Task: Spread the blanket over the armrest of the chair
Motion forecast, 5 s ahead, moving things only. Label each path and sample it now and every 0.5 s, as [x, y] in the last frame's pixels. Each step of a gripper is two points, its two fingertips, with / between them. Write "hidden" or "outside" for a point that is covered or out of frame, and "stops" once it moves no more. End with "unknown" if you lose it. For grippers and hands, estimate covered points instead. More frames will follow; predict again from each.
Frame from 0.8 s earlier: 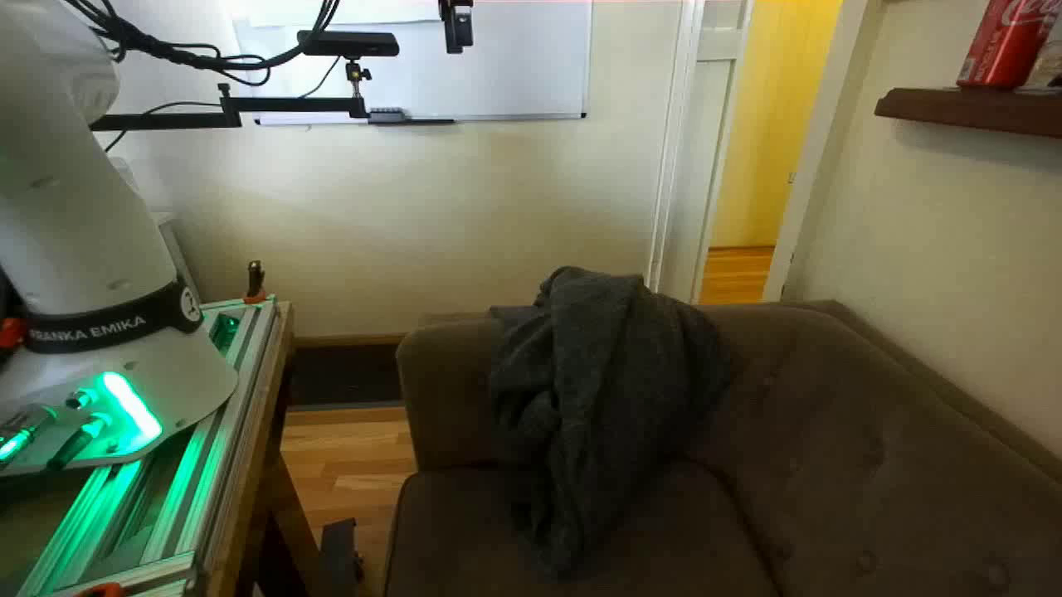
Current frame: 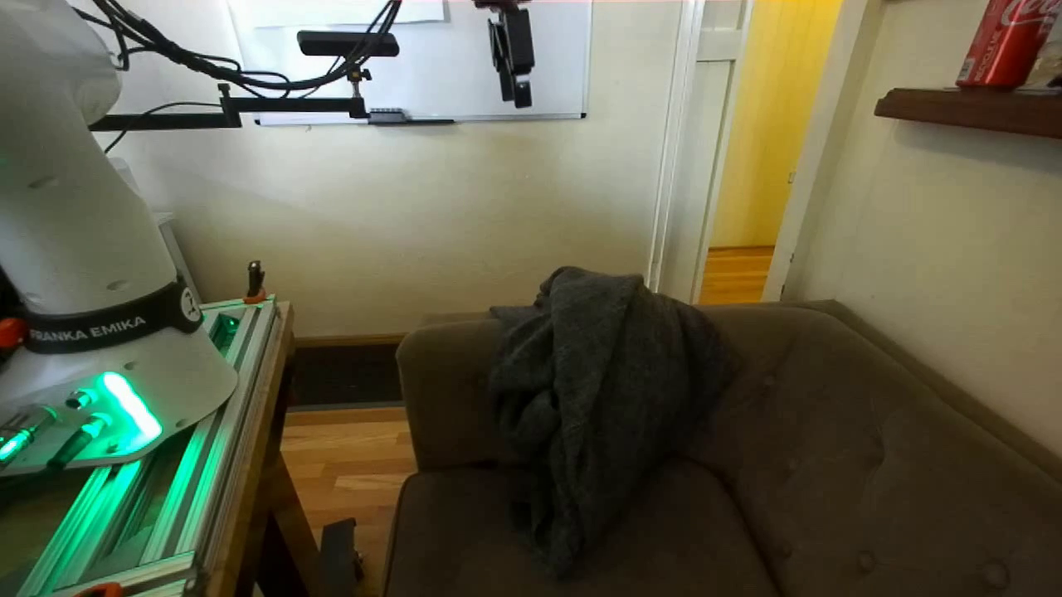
dark gray blanket: [599, 400] [599, 400] [599, 400] [599, 400] [599, 400] [599, 401] [600, 399] [607, 389] [629, 370] [648, 359] [647, 395]
gripper: [525, 106]/[513, 101] [580, 200]/[565, 181] [593, 243]/[579, 218] [587, 263]/[574, 236] [571, 309]/[561, 281] [578, 321]/[571, 301] [581, 311]/[580, 306] [609, 261]/[608, 258] [699, 169]/[697, 166] [765, 164]/[763, 162] [783, 212]/[776, 206]

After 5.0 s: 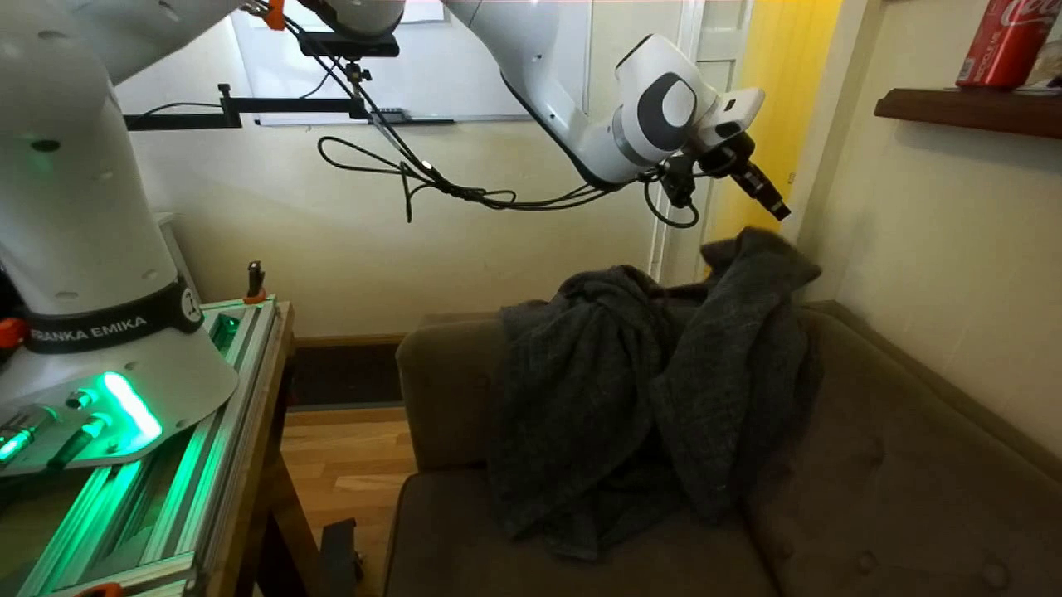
dark gray blanket: [647, 395] [646, 404] [645, 405] [645, 405] [645, 405] [645, 405] [642, 403] [626, 398] [588, 400] [582, 408] [589, 411]
gripper: [783, 212]/[776, 206] [775, 226]/[759, 213] [697, 231]/[681, 216] [620, 265]/[611, 245] [606, 293]/[603, 275] [609, 300]/[608, 295] [580, 278]/[580, 277] [471, 255]/[471, 254] [344, 237]/[345, 236] [350, 241]/[363, 225] [463, 203]/[473, 171]

